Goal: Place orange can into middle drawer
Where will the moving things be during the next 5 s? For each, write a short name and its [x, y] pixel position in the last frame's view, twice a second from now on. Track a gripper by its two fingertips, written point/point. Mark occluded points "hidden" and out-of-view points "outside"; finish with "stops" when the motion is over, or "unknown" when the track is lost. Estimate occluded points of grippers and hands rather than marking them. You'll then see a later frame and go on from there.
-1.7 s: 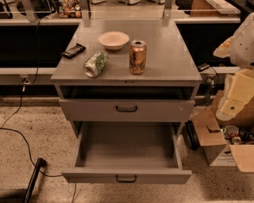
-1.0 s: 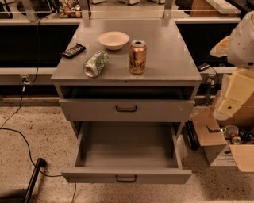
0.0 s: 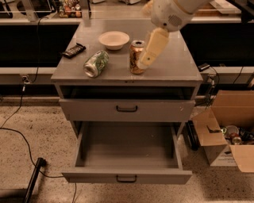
orange can: [138, 57] [138, 57] [138, 57] [138, 57] [138, 57] [138, 57] [136, 57] [140, 59] [160, 62] [172, 63] [169, 68]
robot gripper: [141, 67]/[143, 10] [142, 63]/[143, 8] [140, 57]/[143, 7] [138, 53]/[145, 10] [135, 57]/[146, 21] [130, 62]/[141, 35] [126, 61]/[134, 45] [131, 61]/[136, 50] [151, 66]/[156, 52] [164, 68]/[168, 53] [161, 72]/[166, 58]

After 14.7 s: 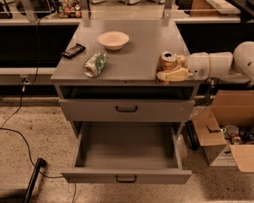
orange can: [166, 68] [171, 69] [175, 69] [178, 73] [178, 85] [178, 97] [179, 106] [179, 120] [177, 133] [171, 139] [158, 144]
robot gripper: [158, 76]/[164, 61] [163, 75]/[168, 61] [167, 75]/[172, 61] [170, 79]/[176, 65] [170, 92]/[176, 77] [170, 104]/[176, 88] [171, 114]/[177, 98] [172, 126]/[177, 112] [170, 139]/[175, 125] [164, 146]/[170, 133] [151, 149]/[157, 137]

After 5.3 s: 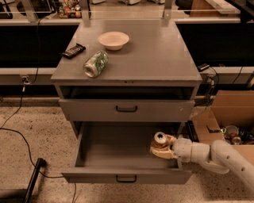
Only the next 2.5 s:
orange can: [159, 144] [157, 147] [157, 150] [156, 150] [154, 151] [131, 158]
robot gripper: [151, 149]/[158, 137] [150, 152]/[156, 140] [150, 155]/[156, 143] [149, 155]/[155, 143] [148, 157]/[154, 144] [149, 165]/[156, 139]

